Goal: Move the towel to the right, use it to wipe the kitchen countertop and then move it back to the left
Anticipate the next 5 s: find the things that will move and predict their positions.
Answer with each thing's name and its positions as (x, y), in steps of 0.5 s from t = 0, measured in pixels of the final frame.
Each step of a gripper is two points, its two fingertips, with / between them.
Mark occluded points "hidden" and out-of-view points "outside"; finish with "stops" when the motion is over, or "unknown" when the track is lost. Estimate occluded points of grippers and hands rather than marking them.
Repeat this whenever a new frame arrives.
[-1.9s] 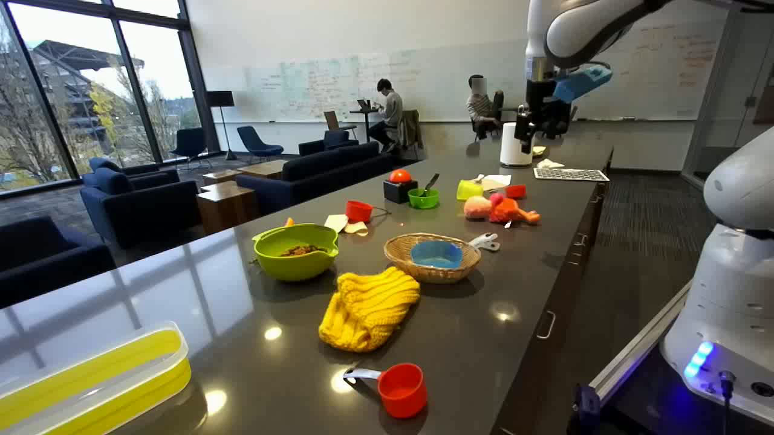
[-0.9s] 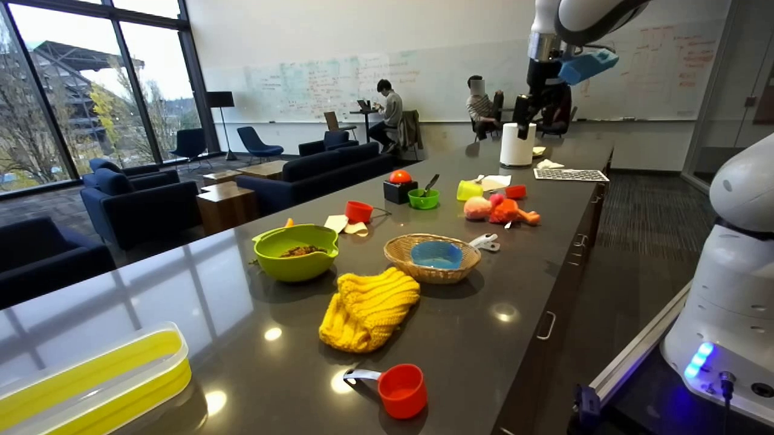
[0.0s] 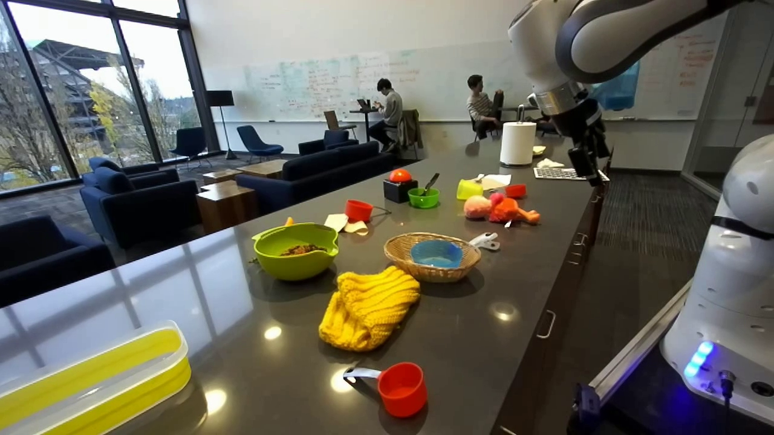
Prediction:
gripper: (601, 160)/(596, 186) (601, 160)/(605, 186) (615, 172)/(642, 204) (590, 173)/(627, 216) (564, 156)/(620, 191) (513, 120)/(564, 142) (506, 108)/(548, 126) (481, 122)/(526, 141) (387, 101)/(426, 132) (350, 113)/(361, 131) (360, 178)/(363, 184)

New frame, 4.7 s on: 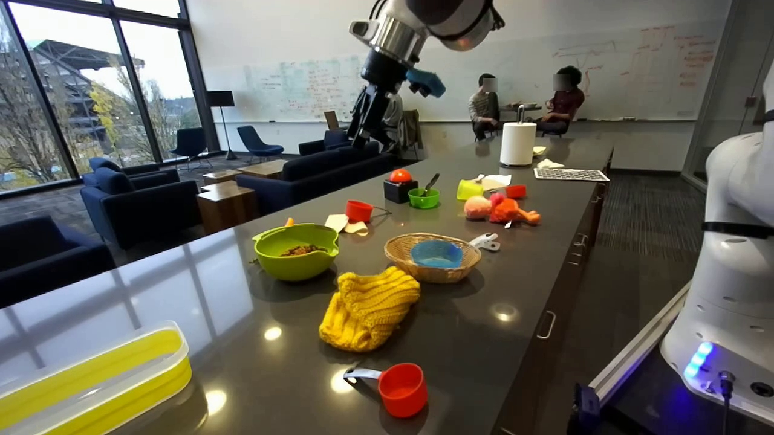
yellow knitted towel: (368, 308) (368, 308) (368, 308) (368, 308) (368, 309) (368, 310) (370, 313) (376, 317) (375, 313) (371, 305) (372, 266)
wicker basket: (432, 257) (432, 257) (432, 257) (433, 258) (439, 258) (444, 258) (448, 258) stops
blue bowl: (437, 255) (437, 255) (437, 255) (438, 255) (444, 256) (449, 257) stops
gripper: (351, 141)/(357, 151) (370, 196)/(370, 198) (401, 205)/(396, 197) (381, 213)/(377, 211) (378, 258)/(373, 272) (395, 269)/(384, 282) (403, 278)/(391, 290) (424, 292)/(416, 307) (430, 300)/(427, 306) (409, 294)/(408, 295) (396, 231)/(395, 232)

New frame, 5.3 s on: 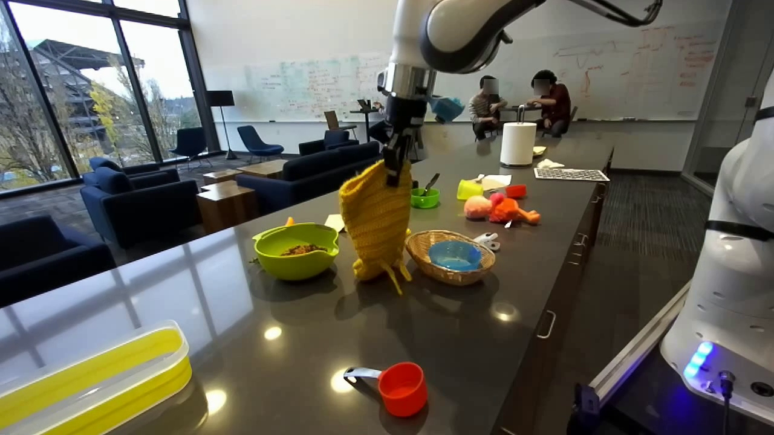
yellow knitted towel: (376, 222) (382, 182) (397, 157) (404, 178) (416, 184) (412, 198) (408, 213) stops
gripper: (394, 187)/(393, 188) (391, 147)/(390, 147) (406, 125)/(405, 125) (413, 146)/(411, 146) (419, 152)/(417, 152) (416, 173)/(414, 173) (413, 200)/(411, 200) (409, 217)/(406, 217) (413, 217)/(411, 217) (427, 211)/(425, 210) (426, 207)/(423, 206)

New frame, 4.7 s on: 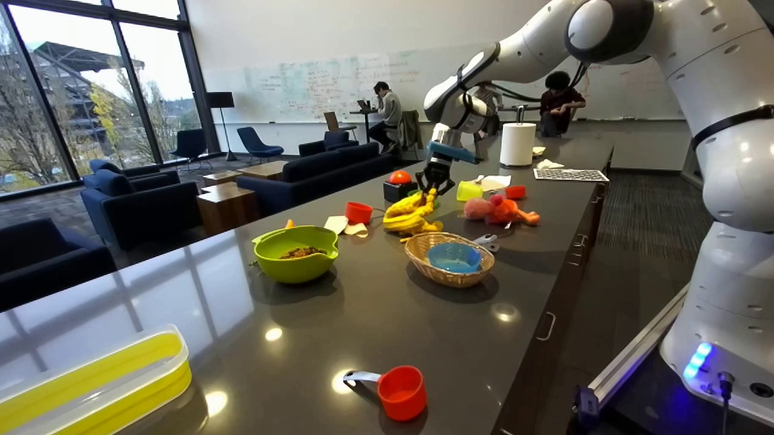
yellow knitted towel: (411, 215) (408, 219) (405, 222) (405, 222) (403, 221) (399, 223) (397, 224) (397, 224) (396, 226) stops
gripper: (429, 207)/(427, 206) (419, 211)/(417, 211) (414, 220)/(412, 219) (419, 220)/(410, 218) (426, 214)/(403, 212) (423, 213)/(397, 214) (419, 221)/(393, 222) (425, 218)/(399, 218) (426, 215)/(401, 213) (416, 231)/(390, 231) (414, 233)/(395, 234)

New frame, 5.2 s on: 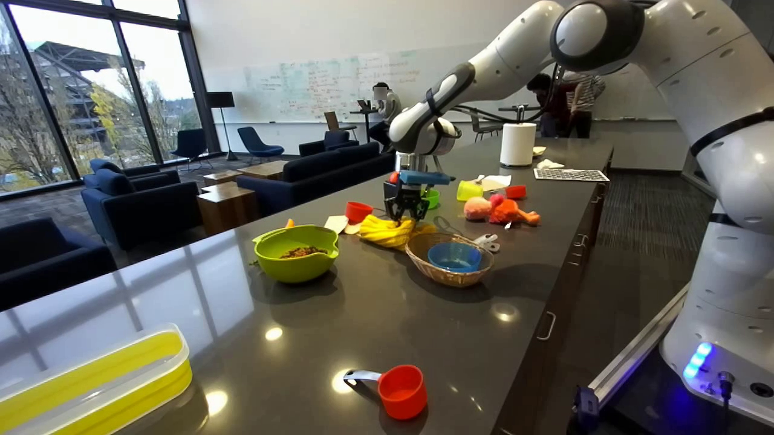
yellow knitted towel: (394, 232) (406, 226) (418, 219) (411, 223) (403, 227) (410, 224) (414, 224) (413, 228) (424, 222) stops
wicker basket: (451, 257) (451, 257) (451, 257) (451, 257) (451, 257) (451, 257) (451, 257) (453, 261) (466, 267) stops
blue bowl: (455, 256) (455, 256) (455, 256) (455, 256) (455, 256) (455, 256) (455, 256) (458, 261) (470, 267) stops
gripper: (412, 234)/(398, 234) (410, 231)/(406, 231) (429, 218)/(426, 218) (422, 225)/(419, 225) (411, 231)/(407, 232) (422, 222)/(419, 223) (423, 225)/(420, 225) (422, 224)/(419, 224) (431, 215)/(427, 215) (429, 198)/(426, 198) (435, 209)/(431, 209)

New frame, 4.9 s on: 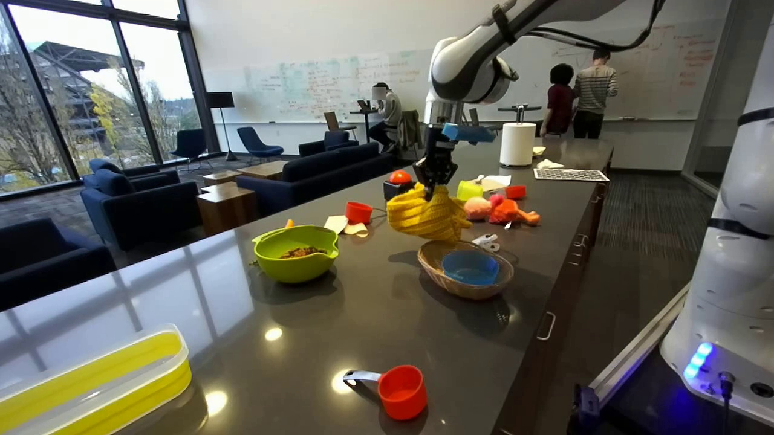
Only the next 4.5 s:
yellow knitted towel: (427, 213) (433, 246) (434, 250) (424, 255) (395, 255) (357, 259) (357, 287) (358, 315) stops
wicker basket: (466, 268) (471, 270) (475, 272) (479, 275) stops
blue bowl: (470, 268) (478, 268) (485, 271) (490, 273) stops
gripper: (433, 202)/(429, 202) (440, 248)/(437, 250) (444, 251)/(441, 253) (442, 247)/(441, 250) (398, 236)/(398, 240) (359, 240)/(358, 245) (356, 267)/(354, 275) (340, 229)/(330, 249) (361, 195)/(345, 204) (361, 183)/(343, 190)

